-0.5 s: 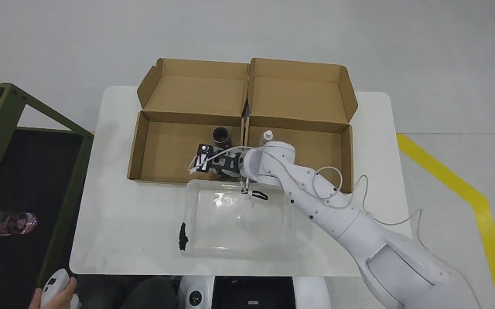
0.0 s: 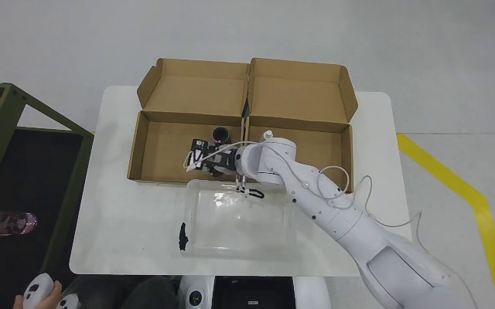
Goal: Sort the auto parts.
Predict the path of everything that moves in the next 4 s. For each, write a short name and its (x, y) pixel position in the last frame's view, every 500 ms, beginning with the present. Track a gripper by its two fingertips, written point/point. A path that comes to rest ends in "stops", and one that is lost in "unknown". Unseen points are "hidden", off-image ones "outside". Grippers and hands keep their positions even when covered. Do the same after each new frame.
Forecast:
robot's right gripper: (199, 170)/(205, 146) (193, 170)/(200, 140) (217, 181)/(228, 142) (254, 190)/(274, 146) (298, 187)/(326, 152) (337, 190)/(378, 159) (352, 196)/(397, 167) stops

